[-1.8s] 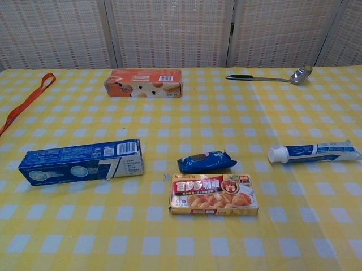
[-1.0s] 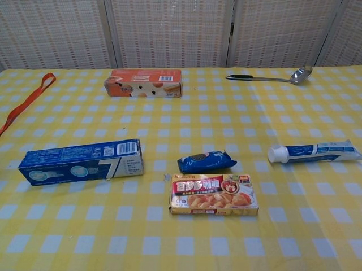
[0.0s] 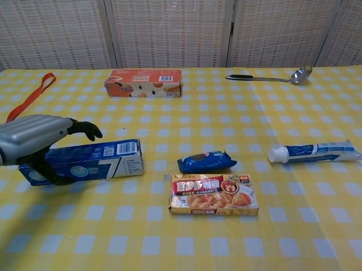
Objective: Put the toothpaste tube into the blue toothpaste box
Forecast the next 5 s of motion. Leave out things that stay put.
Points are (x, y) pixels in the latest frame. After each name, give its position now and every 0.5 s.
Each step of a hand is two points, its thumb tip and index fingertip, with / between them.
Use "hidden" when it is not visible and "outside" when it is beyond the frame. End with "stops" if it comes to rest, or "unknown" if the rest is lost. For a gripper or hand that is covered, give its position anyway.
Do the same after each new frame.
blue toothpaste box: (83, 162) (83, 162) (83, 164) (85, 161) (80, 153) (69, 141) (56, 129) (42, 121) (38, 116) (42, 118) (56, 124)
blue and white toothpaste tube: (315, 153) (315, 153) (315, 153) (315, 153) (315, 153) (315, 153) (315, 153) (315, 153) (311, 151) (302, 125) (291, 87)
left robot hand: (75, 181)/(94, 140) (88, 182)/(102, 143) (93, 181)/(107, 150) (96, 175)/(109, 145) (92, 168)/(103, 135) (83, 156)/(93, 122) (71, 143)/(78, 108) (58, 135)/(62, 99) (53, 131)/(57, 93) (57, 132)/(60, 94) (72, 137)/(75, 97)
right robot hand: outside outside outside outside outside (355, 135)/(326, 103) (334, 147)/(309, 119) (309, 160)/(292, 139) (296, 161)/(285, 146) (290, 130)/(287, 109) (289, 79)/(292, 56)

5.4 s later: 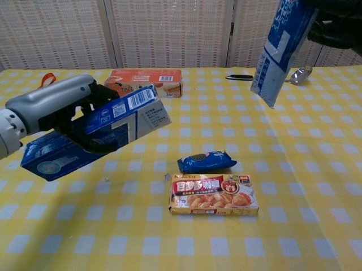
blue toothpaste box: (96, 133) (119, 126) (125, 113) (135, 111) (145, 110) (147, 108) (148, 105) (144, 102) (142, 105) (138, 105) (139, 103)
blue and white toothpaste tube: (285, 38) (255, 22) (250, 20) (241, 15) (244, 11) (243, 12) (240, 14) (245, 9) (245, 10) (244, 14) (248, 19)
left robot hand: (117, 147)/(118, 102) (141, 142)/(136, 90) (145, 131)/(139, 77) (154, 129)/(149, 76) (165, 128)/(159, 74) (167, 124)/(159, 72) (167, 120)/(157, 69) (163, 117)/(152, 65) (162, 119)/(150, 68) (158, 118)/(147, 70) (159, 116)/(148, 68)
right robot hand: (303, 0)/(300, 0) (280, 0)/(269, 0) (275, 0)/(264, 0) (269, 0)/(257, 0) (271, 0)/(259, 0) (271, 0)/(260, 0) (271, 0)/(260, 0) (275, 0)/(263, 0) (276, 0)/(263, 0) (275, 0)/(262, 0) (273, 0)/(261, 0)

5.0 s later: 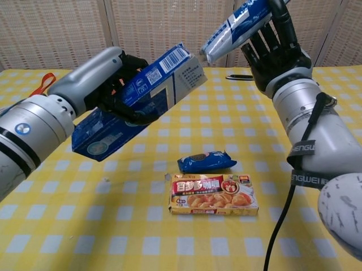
blue toothpaste box: (139, 103) (138, 104) (132, 97) (123, 90) (123, 86) (127, 86) (134, 87) (134, 86) (132, 75) (130, 58) (126, 43)
blue and white toothpaste tube: (248, 19) (237, 21) (226, 27) (218, 30) (223, 23) (230, 24) (233, 29) (221, 35) (210, 34) (201, 24) (180, 12)
left robot hand: (159, 116)/(148, 68) (158, 117)/(148, 71) (153, 107)/(140, 61) (146, 98)/(131, 50) (144, 98)/(133, 47) (147, 100)/(139, 50) (152, 104)/(147, 54) (152, 101)/(146, 53) (150, 91)/(142, 44) (148, 75)/(136, 26) (146, 57)/(126, 10)
right robot hand: (273, 0)/(261, 0) (260, 0)/(249, 2) (247, 10)/(237, 13) (234, 19)/(227, 24) (240, 9)/(232, 15) (248, 7)/(240, 15) (248, 9)/(242, 18) (233, 18)/(229, 26) (218, 20)/(222, 25) (212, 9)/(224, 11) (207, 2)/(222, 3)

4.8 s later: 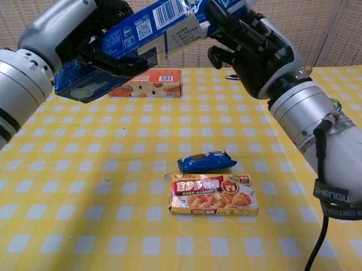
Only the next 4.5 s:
blue toothpaste box: (130, 49) (120, 34) (99, 20) (83, 15) (102, 23) (106, 21) (109, 23) (95, 42) (52, 109) (36, 146)
blue and white toothpaste tube: (195, 18) (156, 3) hidden hidden hidden hidden hidden hidden hidden hidden
left robot hand: (148, 65)/(132, 16) (144, 45)/(117, 0) (131, 18)/(99, 0) (113, 8)/(85, 0) (132, 29)/(103, 0) (139, 25)/(108, 0) (139, 28)/(110, 0) (117, 55)/(95, 15) (73, 122)/(68, 87) (51, 157)/(49, 127)
right robot hand: (209, 3)/(225, 5) (204, 0)/(218, 0) (232, 0)/(226, 0) (247, 0)/(240, 0) (258, 0)/(260, 0) (226, 5)/(231, 5) (207, 19)/(212, 21) (281, 14)/(271, 6) (351, 69)/(319, 14) outside

